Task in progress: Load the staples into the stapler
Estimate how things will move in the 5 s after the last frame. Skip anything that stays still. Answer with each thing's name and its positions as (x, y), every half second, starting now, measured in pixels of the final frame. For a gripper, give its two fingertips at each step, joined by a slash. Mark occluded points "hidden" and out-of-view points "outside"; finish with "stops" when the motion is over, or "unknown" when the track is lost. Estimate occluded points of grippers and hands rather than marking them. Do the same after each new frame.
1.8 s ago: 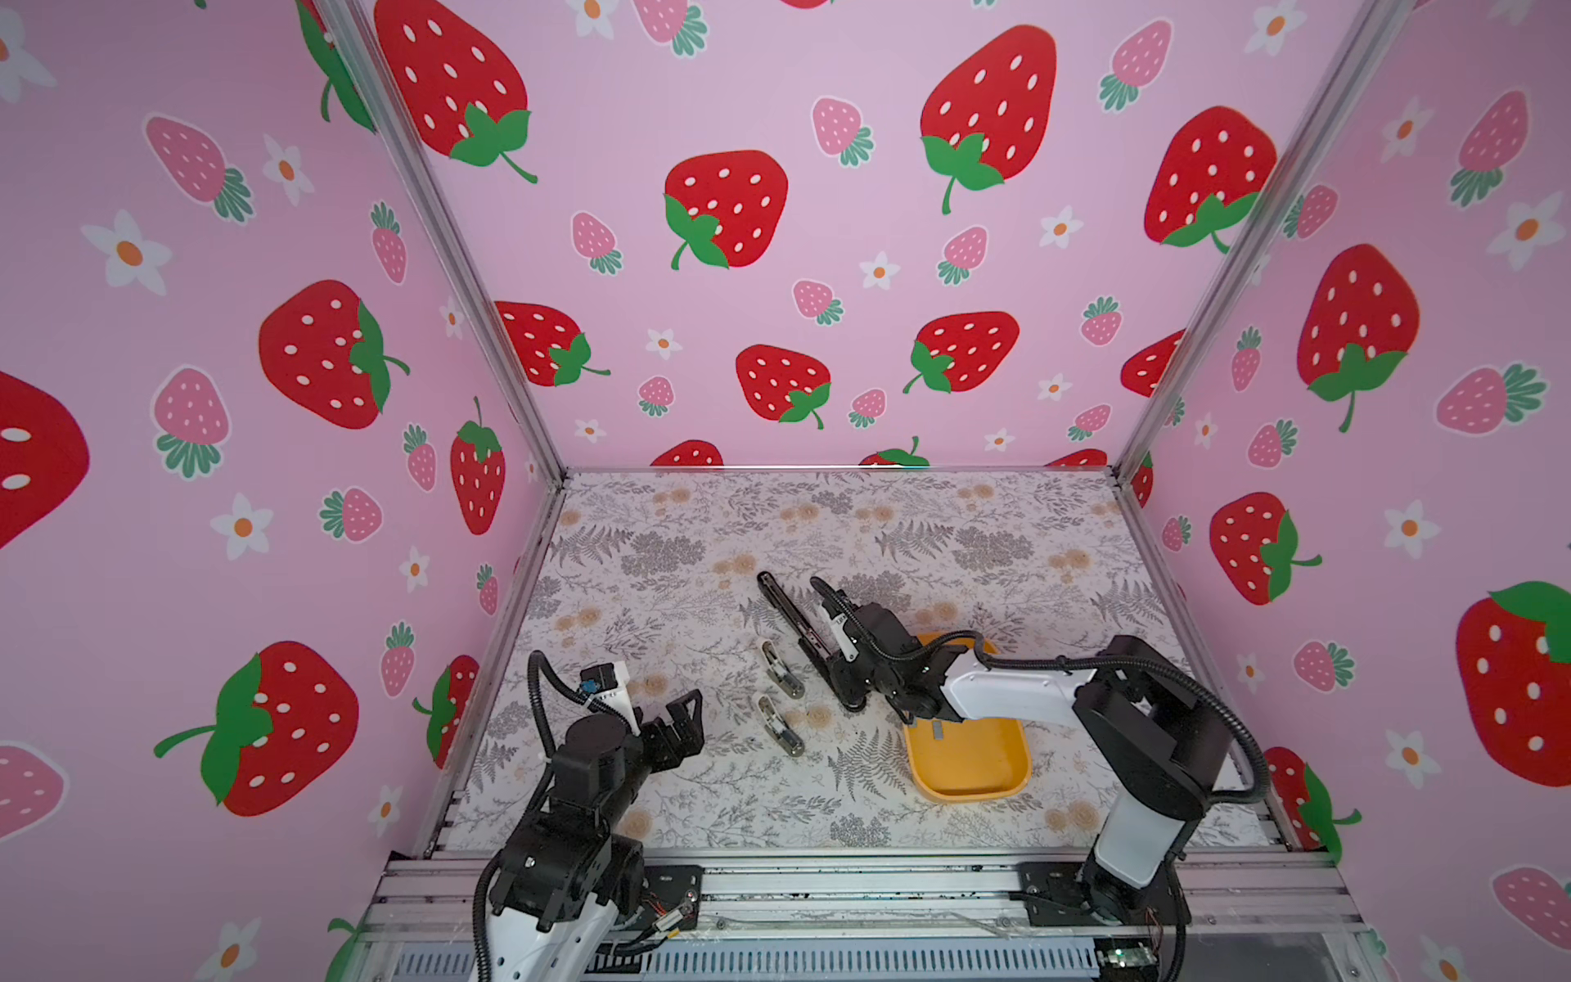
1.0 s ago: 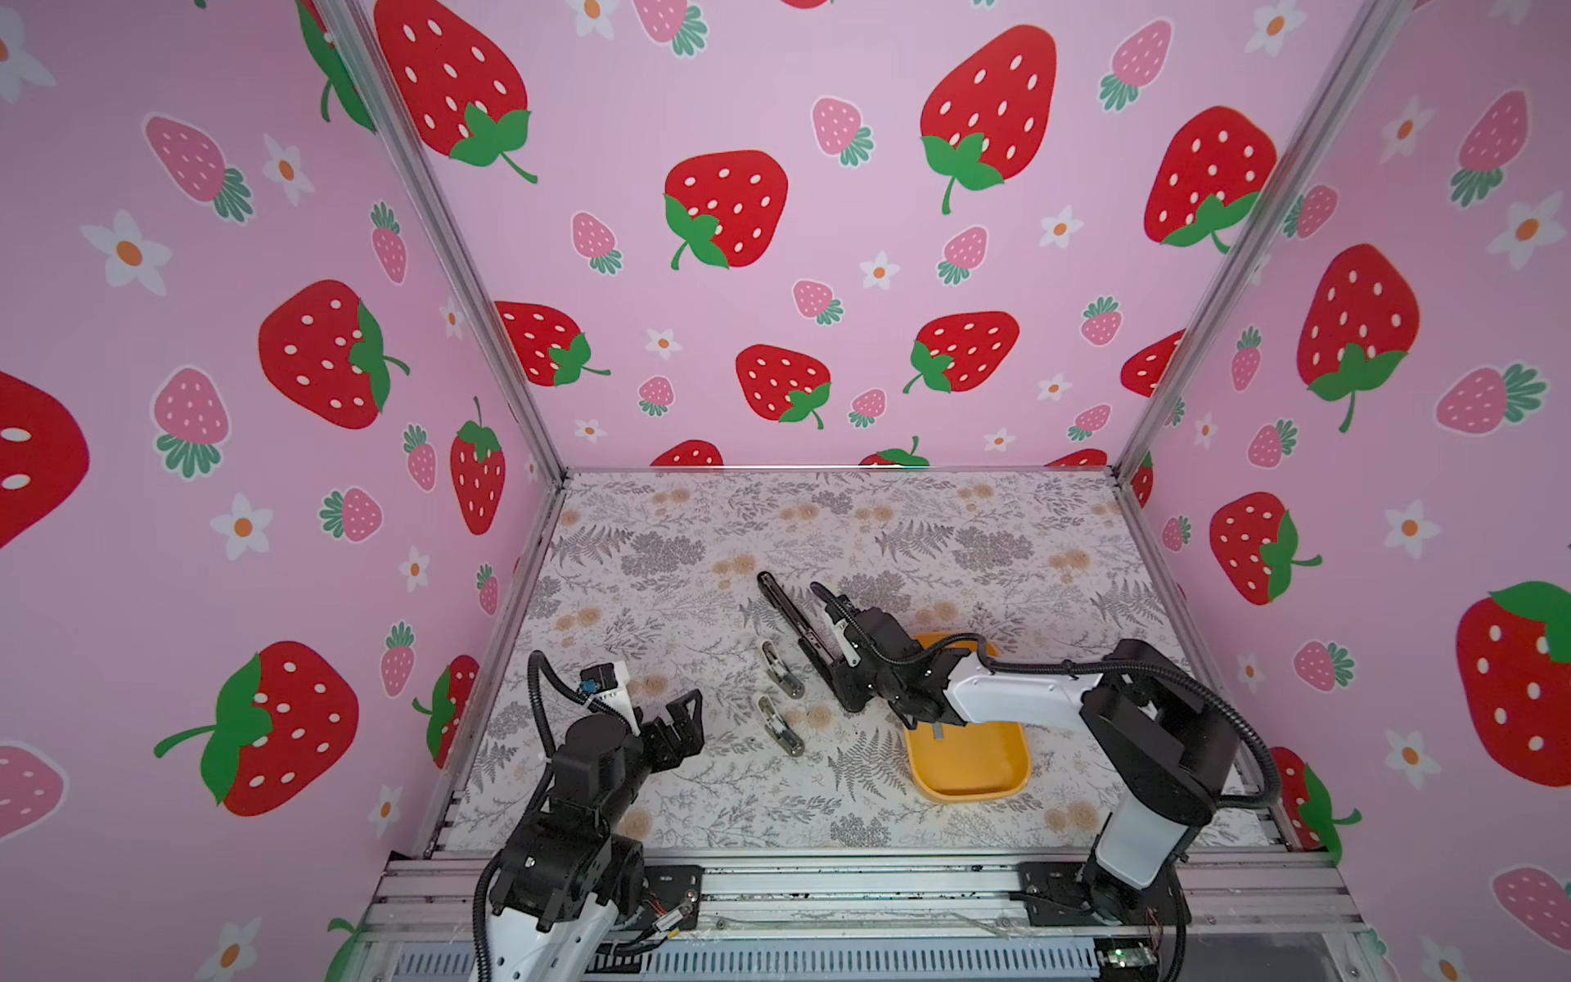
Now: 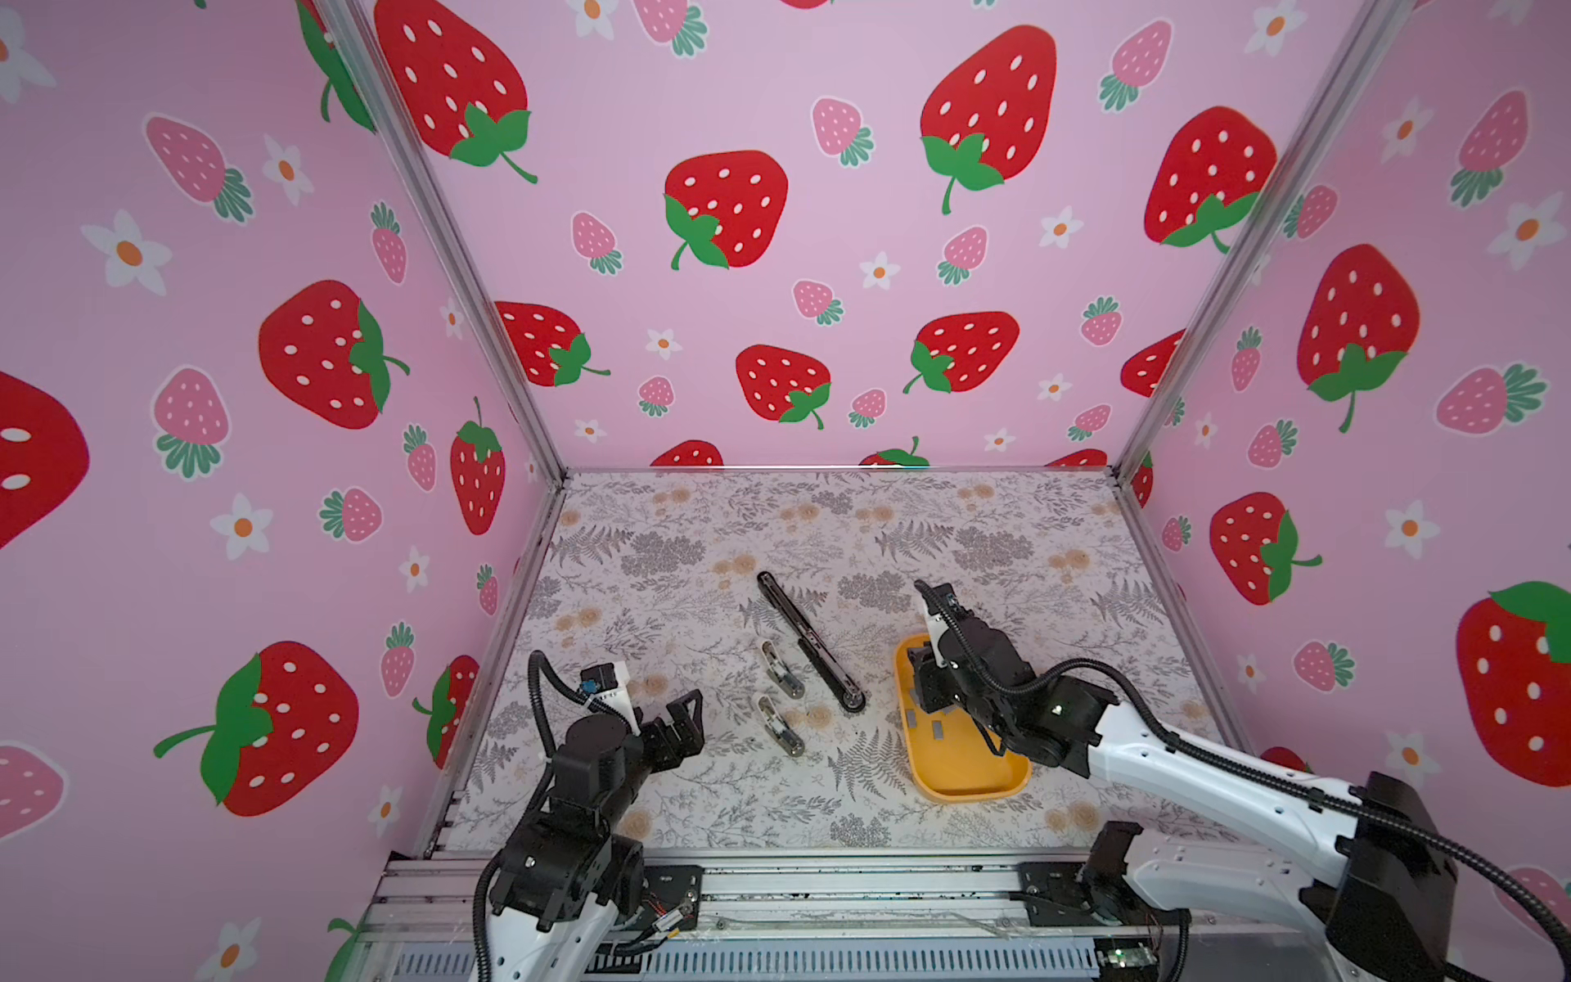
right gripper: (913, 675)/(923, 670) (923, 689)/(932, 684) (935, 703)/(946, 698) (940, 703)/(952, 700) (940, 703)/(952, 700) (942, 704)/(952, 702) (943, 703)/(951, 701) (943, 702)/(950, 700) (895, 679)/(901, 674) (817, 682)/(822, 678) (790, 681)/(795, 676)

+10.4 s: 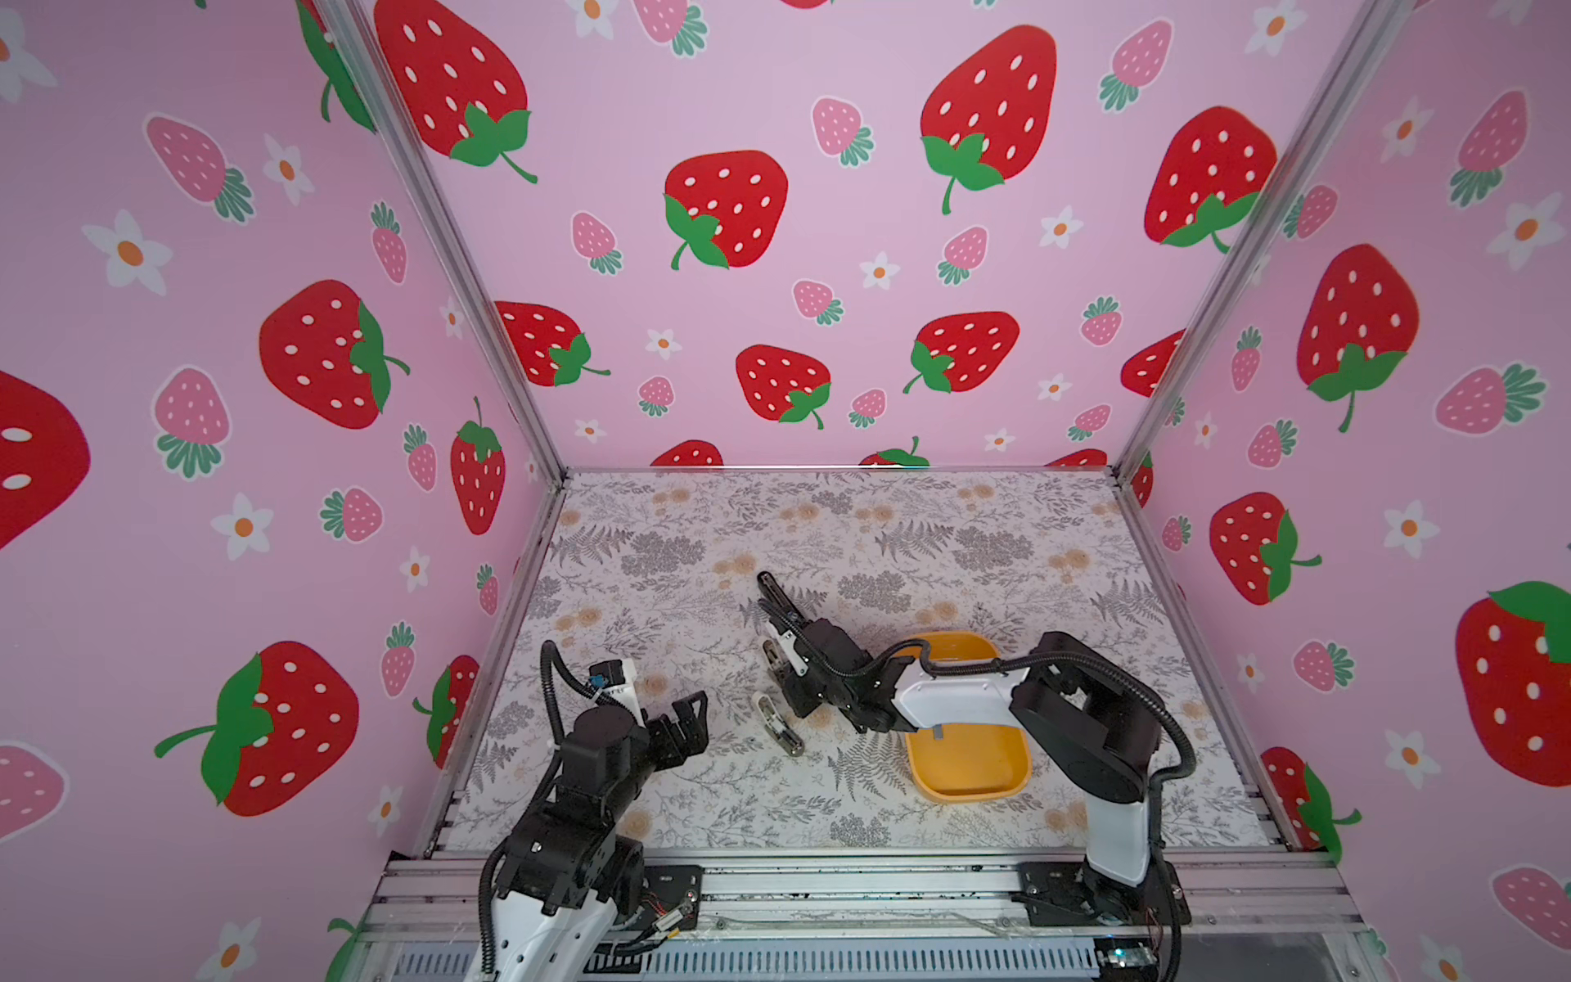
right gripper: (783, 680)/(788, 675) (783, 680)/(788, 675) (783, 680)/(788, 675) (783, 680)/(788, 675) (785, 682)/(790, 677) (785, 682)/(790, 678) (785, 685)/(792, 679) (785, 687)/(793, 680) (785, 686)/(793, 678) (785, 683)/(793, 676) (817, 682)/(824, 675)

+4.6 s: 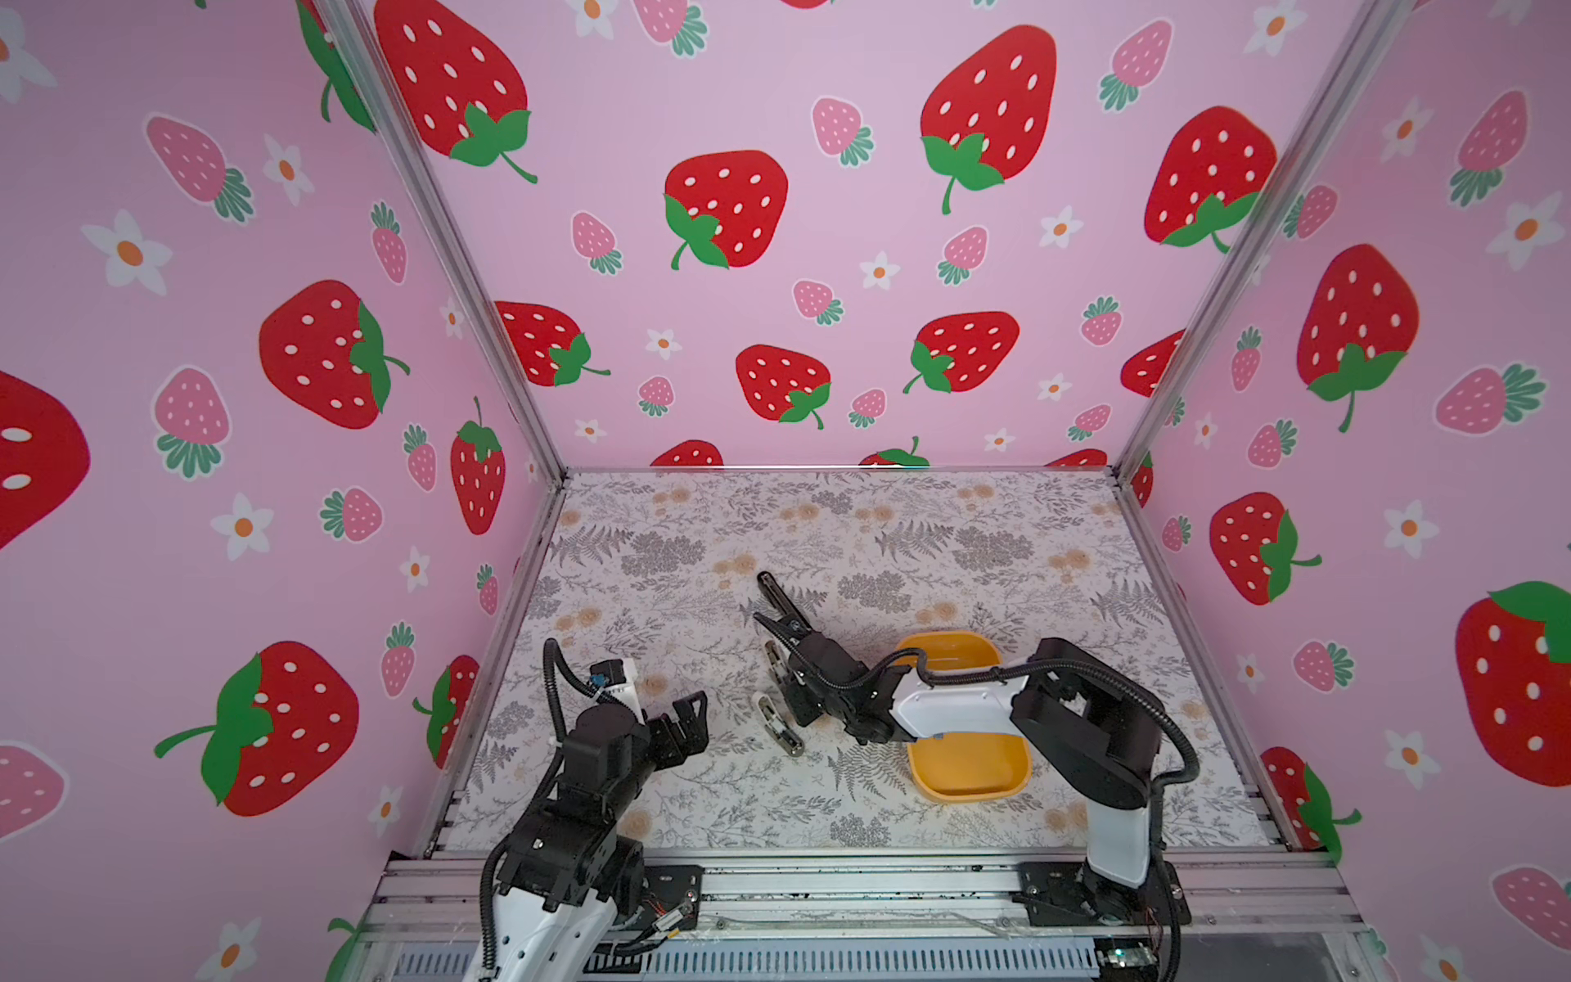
right gripper: (785, 682)/(793, 675) (825, 682)/(832, 675) (930, 700)/(940, 695) (936, 708)/(945, 703) (941, 715)/(951, 711) (944, 722)/(954, 717) (937, 725)/(948, 720) stops

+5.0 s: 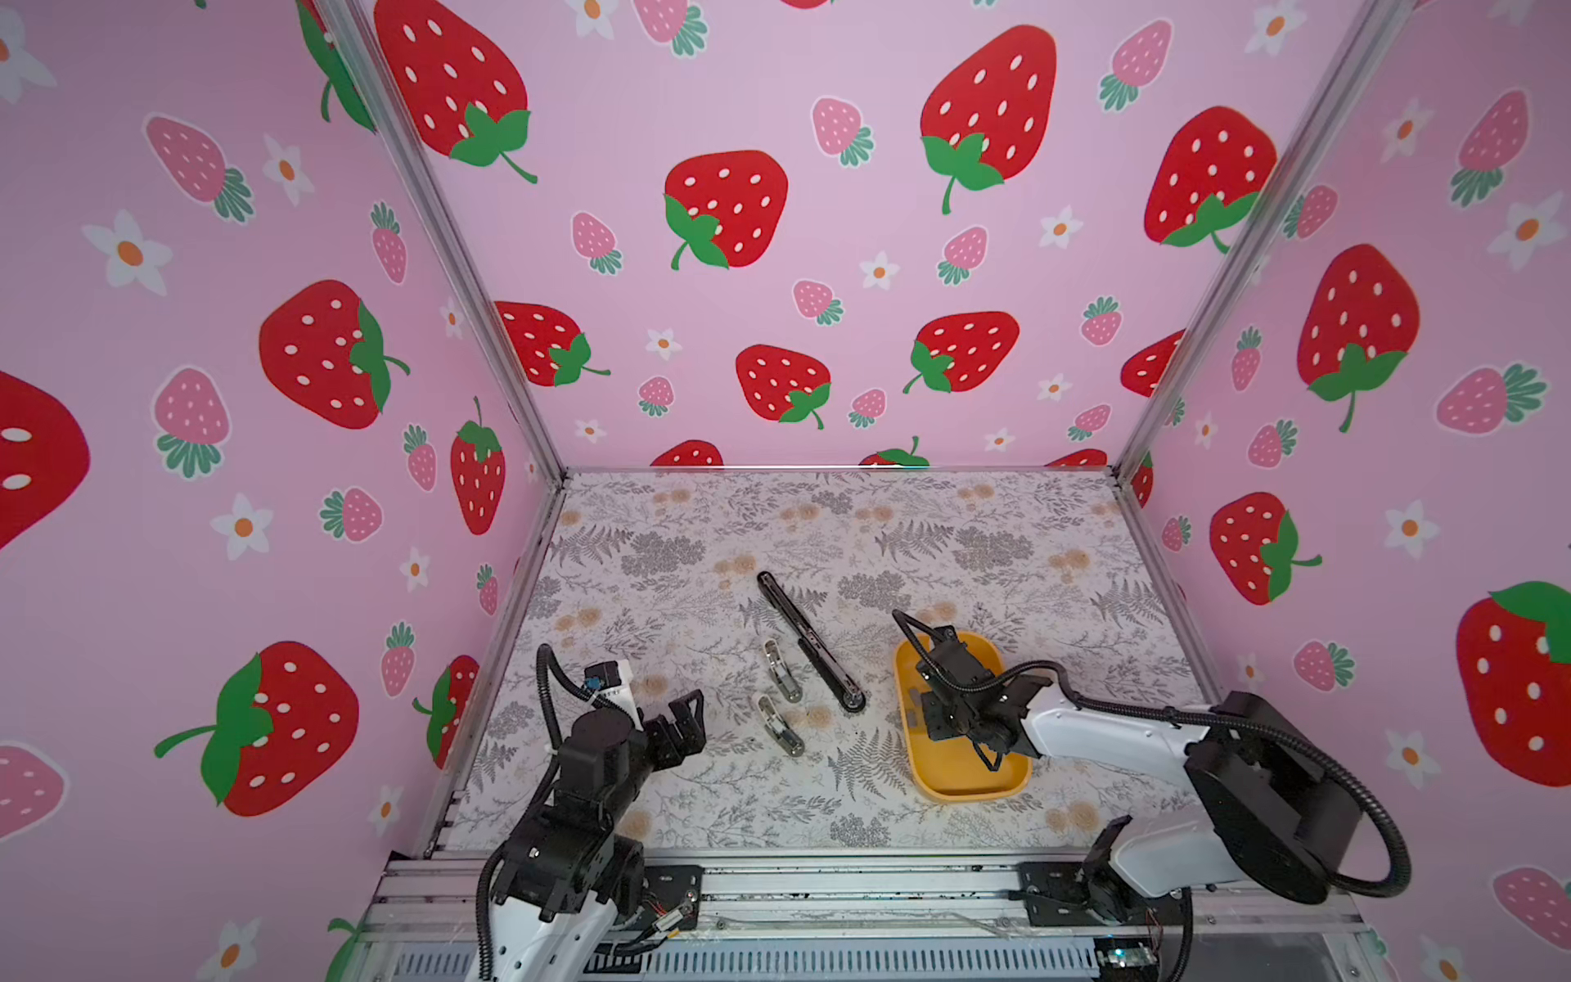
left gripper: (700, 692)/(702, 739) (685, 636)/(687, 690) (676, 636)/(678, 692) (684, 651)/(684, 709) (702, 675)/(700, 728) (722, 697)/(717, 744) stops
right gripper: (933, 732)/(940, 727) (925, 719)/(933, 714) (856, 731)/(861, 726) (816, 730)/(821, 725) (793, 732)/(798, 727) stops

